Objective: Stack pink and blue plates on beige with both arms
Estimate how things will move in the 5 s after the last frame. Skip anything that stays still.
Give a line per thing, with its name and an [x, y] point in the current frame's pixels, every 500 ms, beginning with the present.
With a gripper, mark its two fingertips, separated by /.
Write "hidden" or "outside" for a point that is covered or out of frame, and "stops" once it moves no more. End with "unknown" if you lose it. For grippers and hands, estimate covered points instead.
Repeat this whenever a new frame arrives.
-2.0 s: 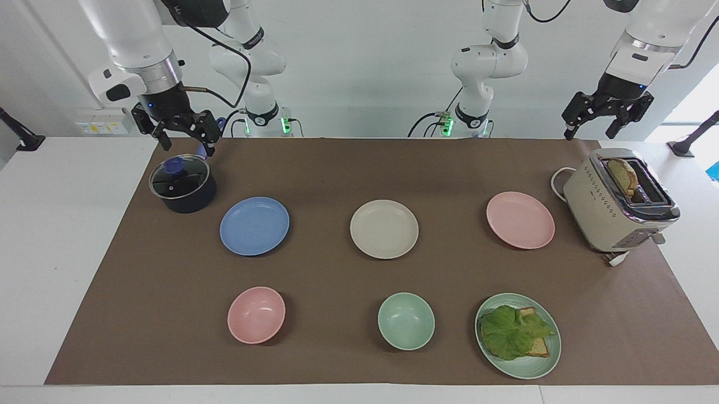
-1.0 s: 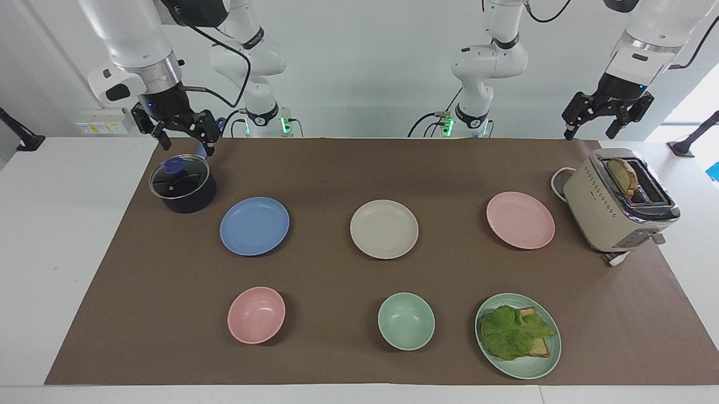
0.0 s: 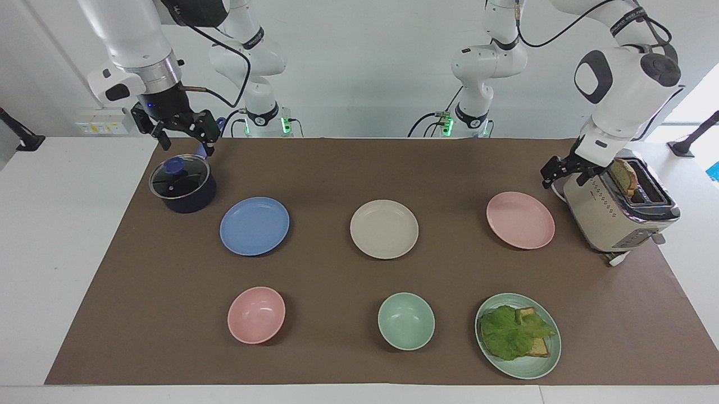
pink plate: [520, 220] [520, 220] [520, 220] [520, 220] [519, 222] [515, 221] [503, 217] [463, 210] [407, 208] [392, 220] [388, 226]
robot's left gripper: [547, 185]/[579, 182] [544, 219]/[572, 214] [543, 220]/[570, 216] [537, 221]/[563, 218] [541, 223]/[554, 222] [547, 220]/[549, 220] [538, 214]/[540, 214] [498, 212]/[500, 212] [440, 210]/[442, 210] [425, 221]/[427, 222] [422, 228]/[424, 228]

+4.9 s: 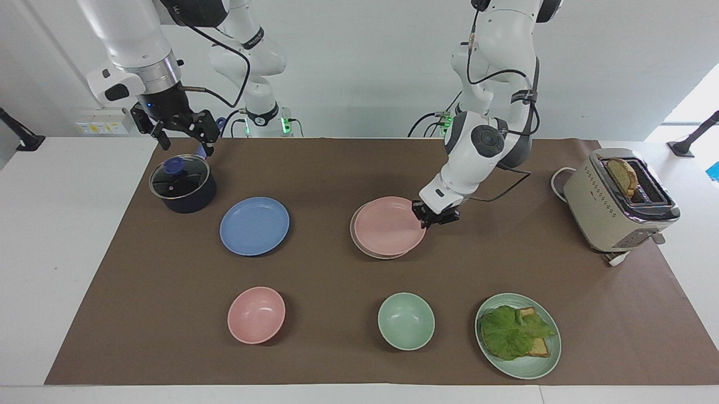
robot's left gripper: [423, 227]/[424, 228] [420, 228]/[422, 228] [411, 225]/[427, 229] [423, 228]/[453, 233] [501, 225]/[534, 225] [545, 197]/[582, 195] [560, 163]/[599, 161] stops
robot's right gripper: [168, 147]/[209, 153] [168, 147]/[209, 153] [168, 147]/[209, 153] [168, 147]/[209, 153] [168, 147]/[209, 153] [167, 148]/[208, 153] [162, 172]/[200, 176] [176, 203]/[211, 206] [193, 223]/[225, 225] [211, 231]/[238, 230] [221, 232]/[237, 232]

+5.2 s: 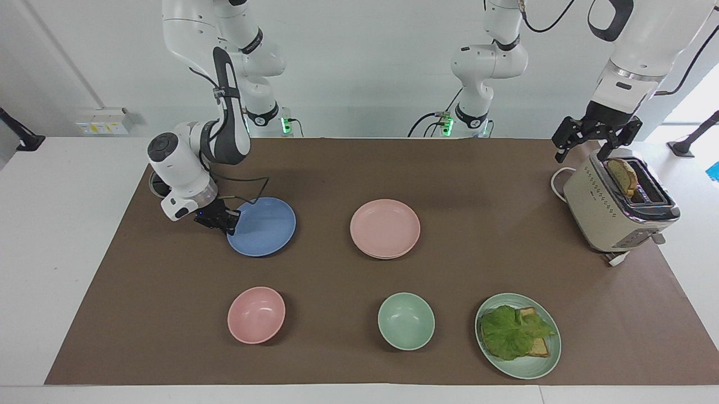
blue plate: [261, 227] [262, 232] [281, 227] [322, 219] [365, 221] [384, 224] stops
robot's right gripper: [226, 233]/[232, 233] [227, 233]/[228, 233] [245, 223]/[246, 223] [287, 217]/[289, 217] [331, 221]/[333, 221] [350, 226]/[351, 225] [352, 226]/[355, 226] [338, 226]/[364, 222] [272, 212]/[304, 211] [209, 176]/[243, 179] [179, 149]/[217, 154]

